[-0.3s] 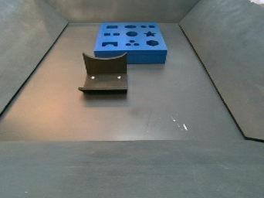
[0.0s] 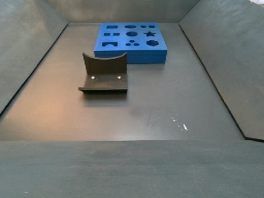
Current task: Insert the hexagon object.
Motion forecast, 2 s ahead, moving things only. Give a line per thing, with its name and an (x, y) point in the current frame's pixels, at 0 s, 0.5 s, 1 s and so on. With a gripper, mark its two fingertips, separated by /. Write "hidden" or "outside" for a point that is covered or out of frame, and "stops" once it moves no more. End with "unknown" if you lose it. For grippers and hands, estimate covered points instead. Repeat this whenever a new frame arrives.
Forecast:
green hexagonal peg: hidden (151, 4) (151, 17) (153, 23) (155, 26)
robot gripper: outside outside (144, 12)/(159, 14) (146, 18)/(161, 19) (147, 21)/(163, 23)

